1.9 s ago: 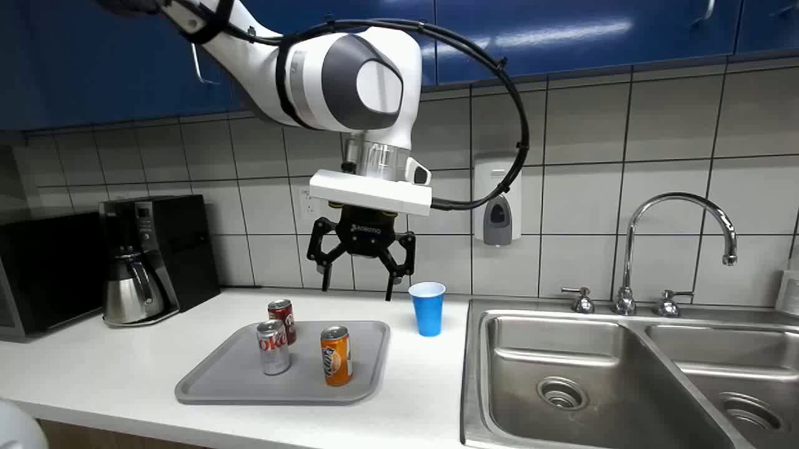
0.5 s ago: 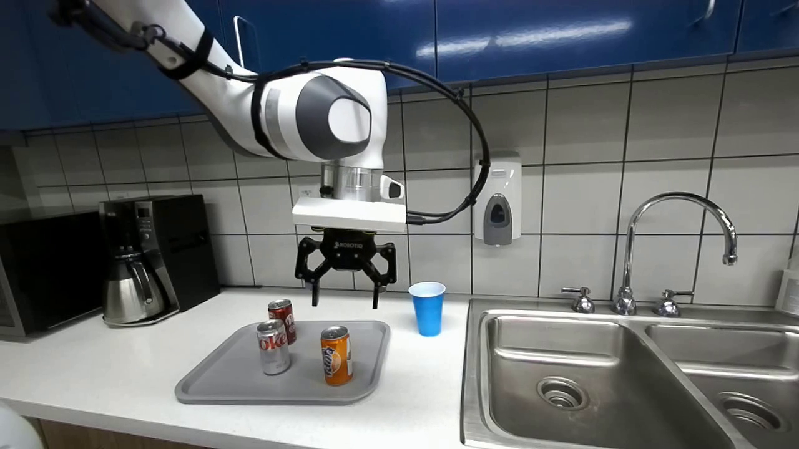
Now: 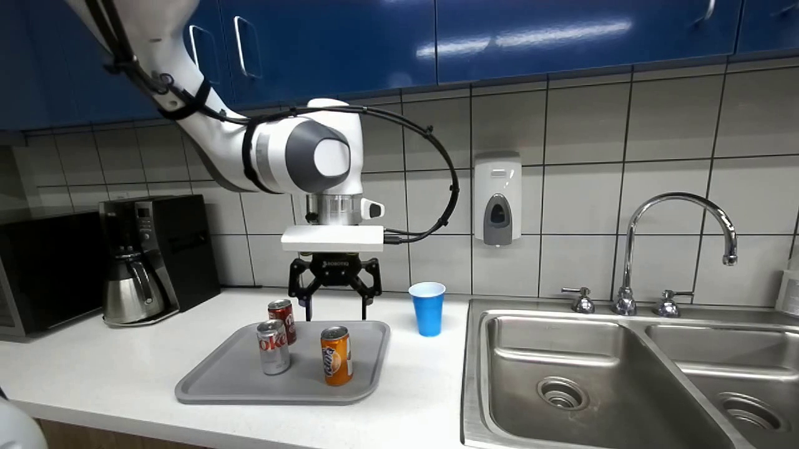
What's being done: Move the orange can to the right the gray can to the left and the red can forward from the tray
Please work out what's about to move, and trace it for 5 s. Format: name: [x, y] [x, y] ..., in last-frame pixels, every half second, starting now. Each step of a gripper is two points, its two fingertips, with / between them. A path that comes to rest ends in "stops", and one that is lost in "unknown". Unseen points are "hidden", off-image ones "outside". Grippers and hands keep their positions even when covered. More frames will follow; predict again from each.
orange Fanta can: [336, 357] [336, 357] [336, 357] [336, 357] [336, 357] [336, 357] [336, 357] [351, 344] [386, 335] [410, 344] [413, 361]
gripper: [363, 317]/[312, 320] [355, 329]/[309, 333] [361, 334]/[318, 340] [361, 340]/[318, 346] [361, 344]/[319, 351] [358, 347]/[316, 354] [351, 353]/[323, 357] [363, 344]/[334, 347] [401, 333]/[372, 335] [428, 344]/[397, 345] [430, 362]/[400, 362]

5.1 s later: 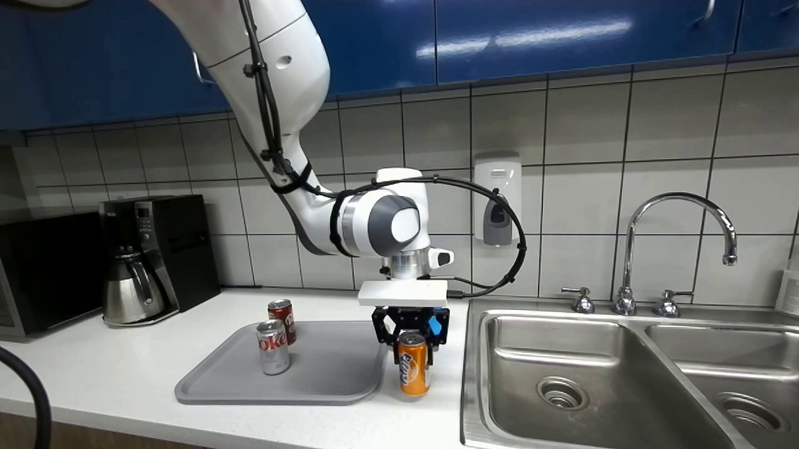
gripper: [430, 363]/[400, 363] [431, 368]/[400, 368] [435, 363]/[392, 363] [431, 325]/[383, 328] [410, 314]/[363, 317] [373, 304]/[329, 306] [334, 302]/[292, 306] [306, 302]/[263, 308] [294, 307]/[251, 313] [295, 309]/[251, 315] [291, 320]/[248, 326]

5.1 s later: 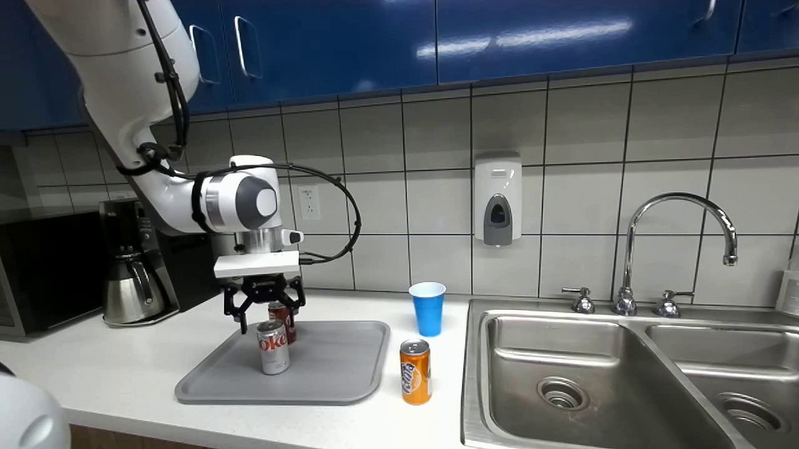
silver Diet Coke can: [273, 348] [273, 348] [273, 348] [273, 348] [273, 348] [271, 348] [257, 344] [236, 333] [212, 329] [188, 332] [178, 338]
gripper: [291, 325]/[247, 332] [287, 339]/[244, 347] [291, 336]/[248, 346] [293, 337]/[251, 347] [292, 340]/[253, 349] [287, 344]/[259, 350] [273, 341]/[245, 348] [254, 328]/[225, 335] [228, 325]/[199, 334] [204, 328]/[174, 336] [193, 335]/[162, 344]

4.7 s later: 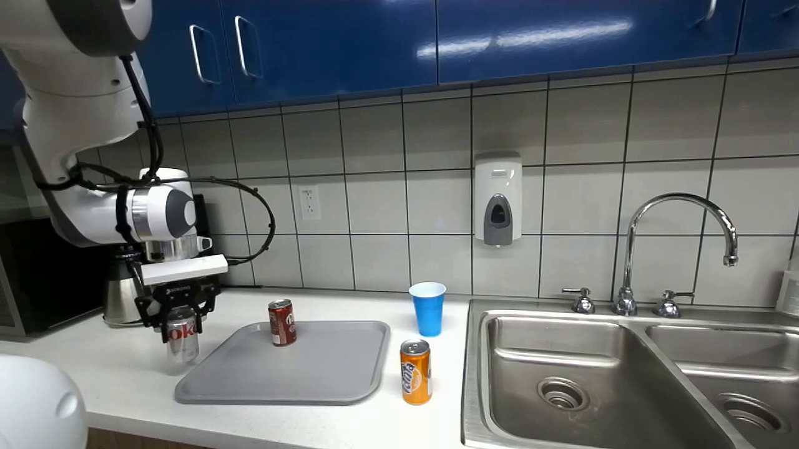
gripper: [199, 331]/[169, 340] [192, 335]/[163, 345] [195, 335]/[167, 345] [197, 339]/[169, 350] [201, 337]/[164, 351] [202, 323]/[160, 339] [208, 298]/[166, 313] [230, 287]/[189, 297] [267, 286]/[228, 296] [287, 288]/[248, 295] [294, 296]/[257, 301]

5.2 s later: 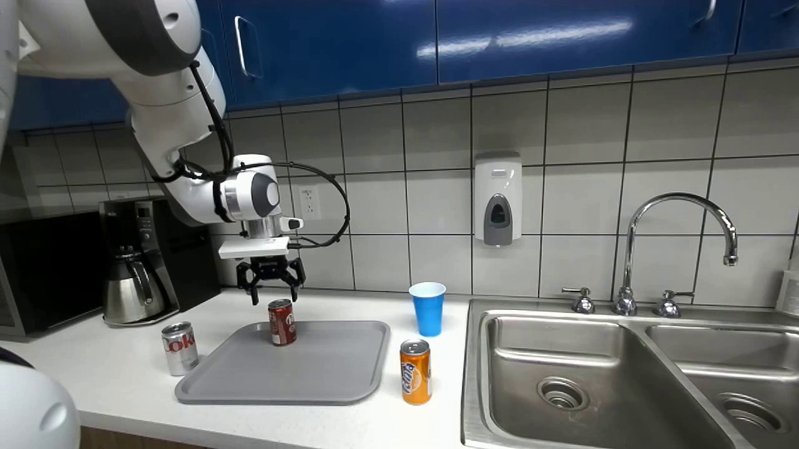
red soda can: [282, 323] [282, 323] [282, 323] [282, 323] [282, 323] [281, 322] [283, 309] [290, 299] [302, 296] [311, 297] [314, 299]
gripper: [294, 300]/[258, 304] [295, 305]/[261, 308] [298, 310]/[264, 313] [299, 318]/[265, 321] [295, 321]/[270, 324] [294, 321]/[271, 323] [294, 311]/[271, 313] [302, 297]/[280, 298] [316, 297]/[295, 298] [324, 297]/[303, 298] [327, 299]/[307, 300]

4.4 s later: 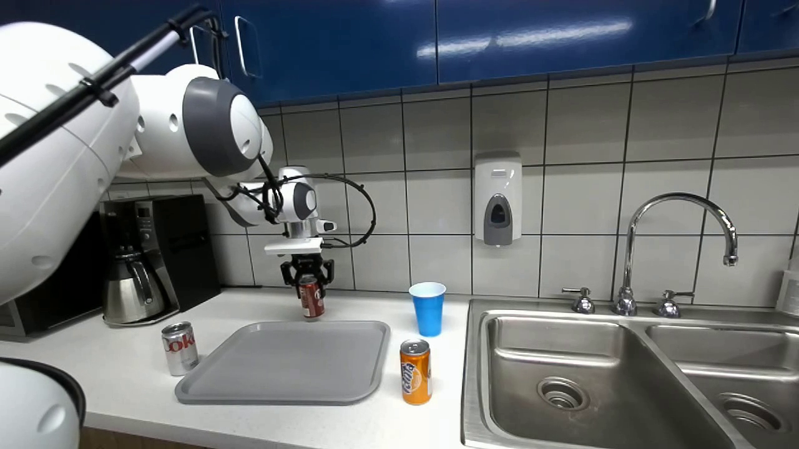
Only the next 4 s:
gripper: [323, 297]/[302, 298] [327, 298]/[307, 299] [329, 300]/[309, 301] [330, 302]/[310, 303] [333, 298]/[305, 300] [333, 287]/[303, 289] [328, 283]/[297, 285] [323, 290]/[290, 293] [317, 304]/[280, 307]

